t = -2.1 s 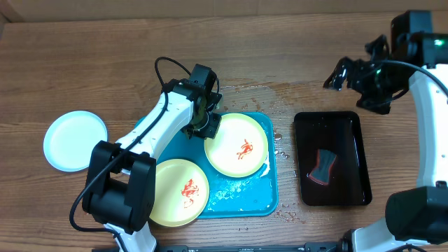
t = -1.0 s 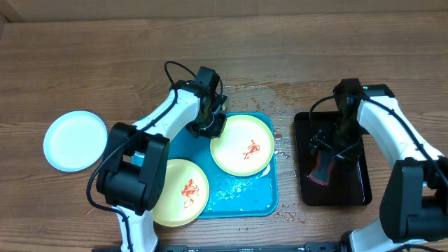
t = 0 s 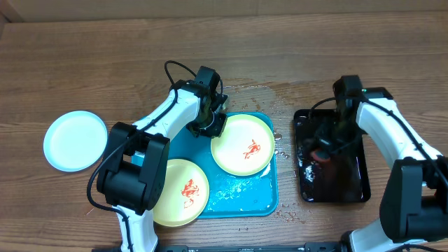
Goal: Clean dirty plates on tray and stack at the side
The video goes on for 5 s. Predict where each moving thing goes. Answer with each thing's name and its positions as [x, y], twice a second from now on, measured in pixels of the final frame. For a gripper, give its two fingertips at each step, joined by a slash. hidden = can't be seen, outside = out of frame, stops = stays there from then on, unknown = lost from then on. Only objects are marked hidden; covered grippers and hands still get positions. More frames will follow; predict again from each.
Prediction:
red and dark green sponge: [321, 150] [314, 145] [272, 133] [238, 150] [249, 148] [249, 143] [253, 145] [257, 148] [251, 155] [234, 145] [239, 144]
robot's left gripper: [217, 135]/[217, 135] [217, 135]/[217, 135] [217, 135]/[217, 135] [213, 139]/[213, 139] [206, 143]/[206, 143] stops
robot's right gripper: [326, 151]/[326, 151] [322, 146]/[322, 146] [276, 134]/[276, 134] [242, 152]/[242, 152] [256, 147]/[256, 147] [252, 142]/[252, 142] [245, 149]/[245, 149] [264, 140]/[264, 140] [251, 157]/[251, 157] [242, 143]/[242, 143] [247, 141]/[247, 141]

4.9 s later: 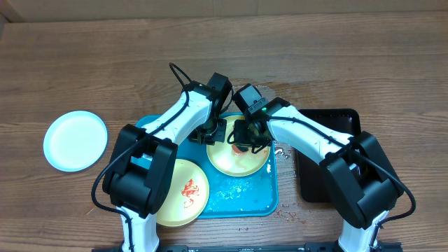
red and dark green sponge: [239, 144] [239, 141] [240, 141] [244, 144] [253, 150] [248, 149] [248, 140] [257, 146] [254, 155] [252, 155] [250, 152]
robot's right gripper: [247, 142]/[247, 142] [236, 139]/[262, 137] [243, 136]/[252, 135] [250, 133]/[250, 133] [270, 145]/[270, 145] [246, 144]/[246, 144] [254, 130]/[254, 130] [265, 143]/[265, 143] [257, 151]/[257, 151] [256, 147]/[256, 147] [256, 146]/[256, 146]

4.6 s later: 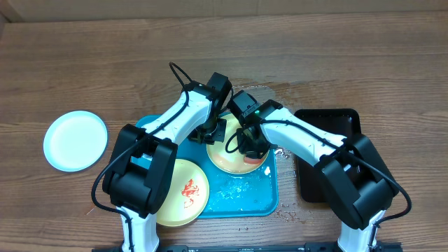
yellow plate: [238, 143] [239, 142] [240, 141] [243, 141] [245, 148] [247, 154] [246, 152] [246, 149] [247, 145] [249, 141] [249, 141]
red and dark green sponge: [252, 155] [249, 151] [236, 148] [233, 142] [248, 147] [259, 155] [238, 161] [234, 158] [256, 139] [279, 120] [305, 137]
robot's left gripper: [208, 143]/[208, 143] [213, 140]/[213, 140] [214, 139]/[214, 139] [216, 138]/[217, 138] [220, 139]/[220, 139] stops
robot's right gripper: [256, 148]/[256, 147] [256, 146]/[256, 146] [236, 143]/[237, 143] [236, 140]/[236, 140] [266, 137]/[266, 138] [260, 153]/[261, 153] [225, 167]/[225, 167] [235, 153]/[235, 153] [268, 137]/[268, 137] [285, 112]/[285, 112] [316, 130]/[316, 131]

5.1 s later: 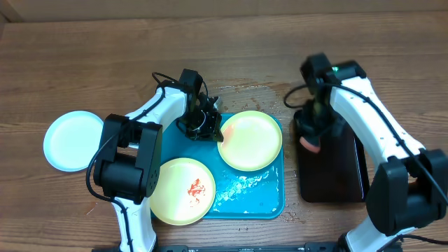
yellow plate: [249, 141] [249, 141] [250, 136] [260, 135] [285, 131] [318, 125] [333, 139] [336, 125] [335, 128] stops
red and dark green sponge: [310, 141] [313, 152] [315, 151] [316, 150] [316, 150] [316, 150] hidden hidden [316, 150] [316, 150] hidden
robot's left gripper: [222, 139]/[222, 139] [222, 139]/[222, 139] [221, 138]/[221, 138] [229, 126]/[229, 126] [258, 120]/[258, 120] [287, 112]/[287, 112] [305, 119]/[305, 119] [314, 110]/[314, 110] [333, 113]/[333, 113] [329, 110]/[329, 110] [330, 110]/[330, 110]
robot's right gripper: [321, 139]/[321, 139] [315, 144]/[333, 154] [313, 123]/[342, 137] [334, 76]/[355, 87] [365, 46]/[390, 60] [365, 43]/[387, 55] [389, 39]/[389, 39] [410, 14]/[410, 15] [405, 15]/[405, 15] [402, 15]/[402, 15] [402, 15]/[402, 15]

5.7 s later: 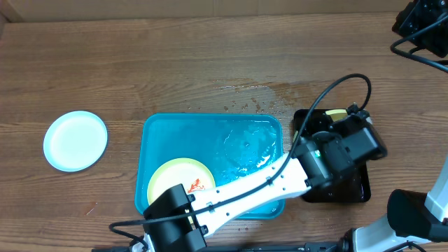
yellow plate: [330, 129] [334, 140] [279, 109] [197, 75] [129, 113] [62, 150] [67, 155] [73, 142] stops
robot's left gripper: [316, 115]/[316, 115] [313, 117]/[313, 117] [267, 85]/[267, 85] [162, 88]/[162, 88] [103, 138]/[103, 138] [60, 184]/[60, 184] [67, 185]/[67, 185] [69, 166]/[70, 156] [101, 162]/[108, 150] [137, 173]/[160, 160] [140, 192]/[165, 181]
robot's right gripper: [401, 18]/[401, 18] [401, 18]/[401, 18] [398, 28]/[398, 28] [395, 34]/[395, 34] [386, 38]/[386, 38] [383, 47]/[383, 47] [380, 49]/[380, 49] [380, 50]/[380, 50] [374, 46]/[386, 53] [367, 43]/[390, 58] [367, 43]/[390, 58]

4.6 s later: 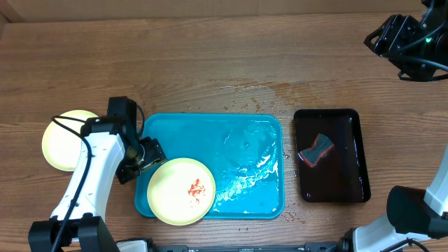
yellow plate: [181, 191] [181, 191] [181, 191] [181, 191] [181, 191] [181, 191] [181, 191] [180, 181] [198, 168] [216, 164] [223, 165]
robot's left gripper: [136, 176]/[161, 162] [142, 192]/[167, 181] [157, 180]/[163, 178] [163, 175]/[165, 174] [139, 166]/[157, 160] [141, 193]/[159, 185] [138, 196]/[158, 186] [150, 195]/[152, 195] [167, 174]/[167, 174] [190, 159]/[190, 159] [193, 160]/[193, 160]
robot's right gripper: [367, 43]/[390, 58] [367, 43]/[390, 58] [367, 43]/[389, 58] [367, 43]/[390, 58] [364, 42]/[392, 59] [364, 42]/[392, 59] [363, 41]/[390, 60] [364, 41]/[388, 60] [359, 43]/[381, 58] [340, 84]/[351, 90] [326, 116]/[339, 122]

